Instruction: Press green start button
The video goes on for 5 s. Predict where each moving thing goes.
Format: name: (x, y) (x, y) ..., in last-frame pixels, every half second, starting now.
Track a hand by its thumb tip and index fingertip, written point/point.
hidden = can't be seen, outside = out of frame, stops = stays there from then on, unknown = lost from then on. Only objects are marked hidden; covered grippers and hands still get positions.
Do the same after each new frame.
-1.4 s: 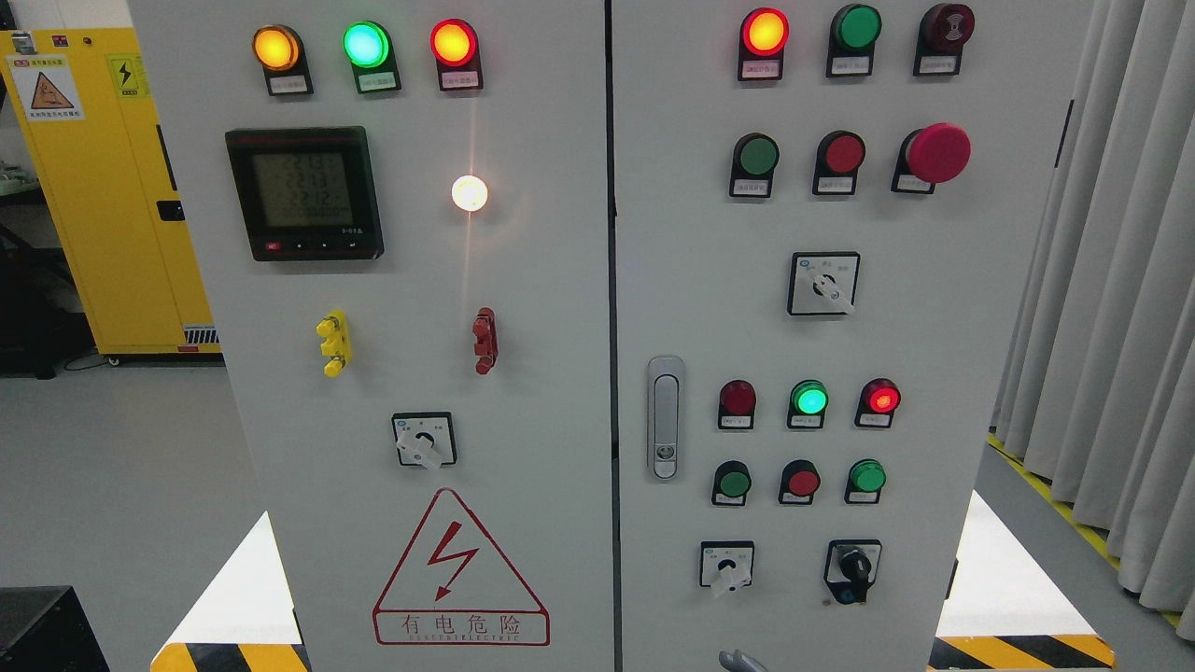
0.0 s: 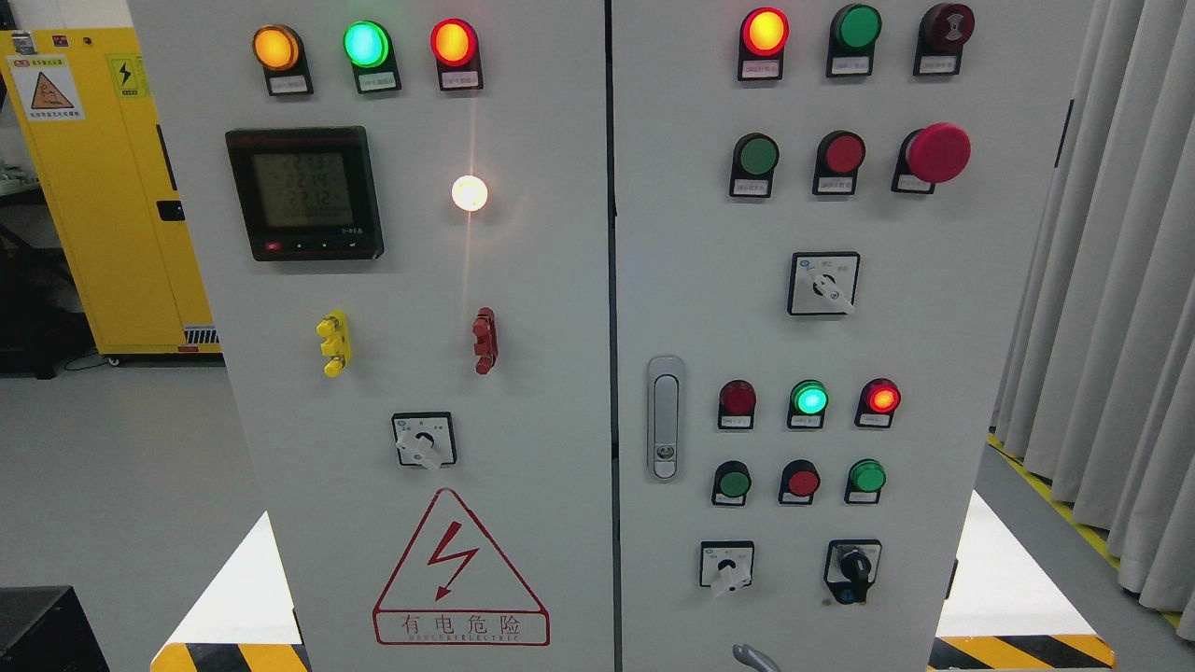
five-fingered robot hand: (717, 670)/(739, 646) (725, 670)/(756, 624) (728, 665)/(752, 581) (727, 630)/(741, 521) (732, 604)/(742, 502) (735, 583)/(742, 486) (733, 577)/(737, 483) (733, 577)/(736, 484) (736, 579)/(739, 489) (741, 594)/(752, 500) (743, 616)/(760, 518)

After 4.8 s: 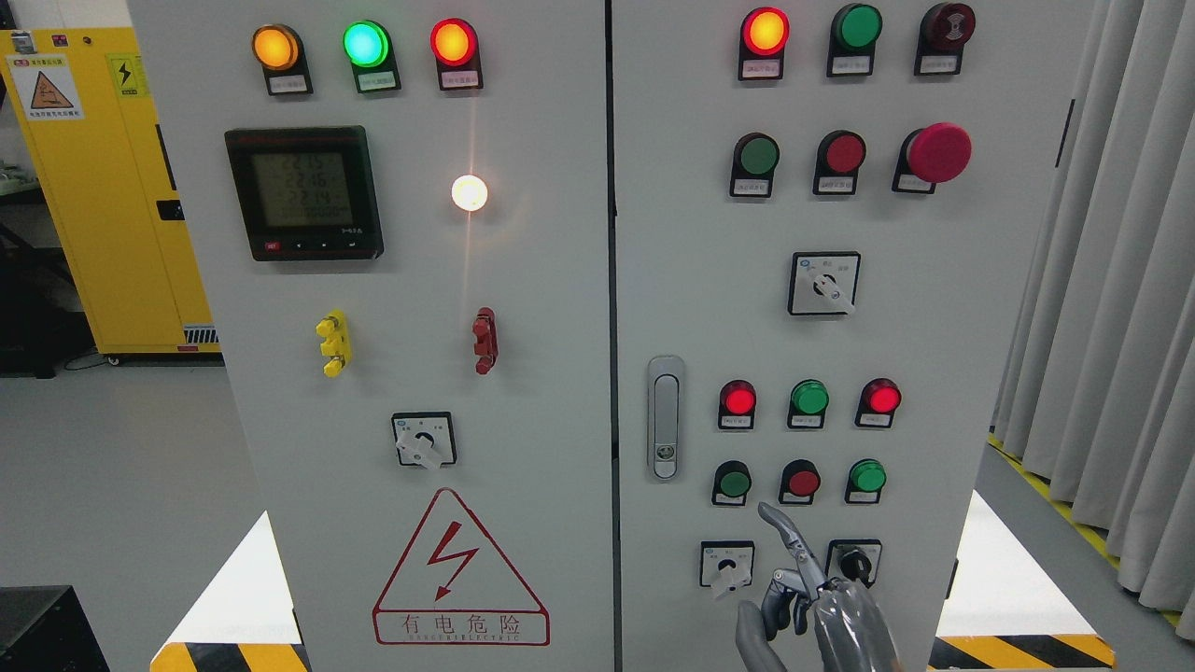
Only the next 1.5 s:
five-fingered robot hand: (745, 603)/(760, 506) (737, 634)/(760, 531) (717, 654)/(756, 530) (711, 659)/(747, 521)

